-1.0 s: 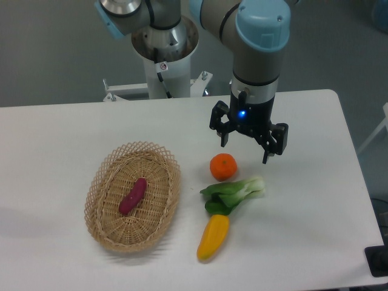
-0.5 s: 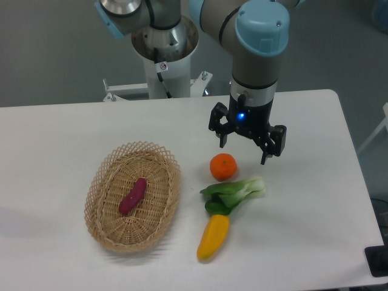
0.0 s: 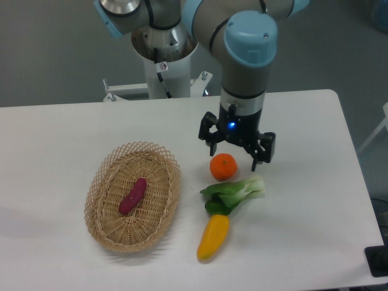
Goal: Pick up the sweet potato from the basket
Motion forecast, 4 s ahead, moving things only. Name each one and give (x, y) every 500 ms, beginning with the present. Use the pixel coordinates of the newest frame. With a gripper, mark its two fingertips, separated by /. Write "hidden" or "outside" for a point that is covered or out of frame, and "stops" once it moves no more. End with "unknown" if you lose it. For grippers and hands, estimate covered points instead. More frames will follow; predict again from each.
purple sweet potato: (133, 196) (133, 196) (133, 196) (133, 196) (133, 196) (133, 196) (136, 197) (172, 195) (241, 170)
gripper: (252, 168)/(214, 155) (204, 176)/(167, 163) (154, 186)/(123, 173) (152, 194)/(123, 181) (149, 198)/(121, 185) (145, 199)/(124, 188) (140, 198)/(130, 194) (179, 198)/(169, 193) (260, 176)/(249, 171)

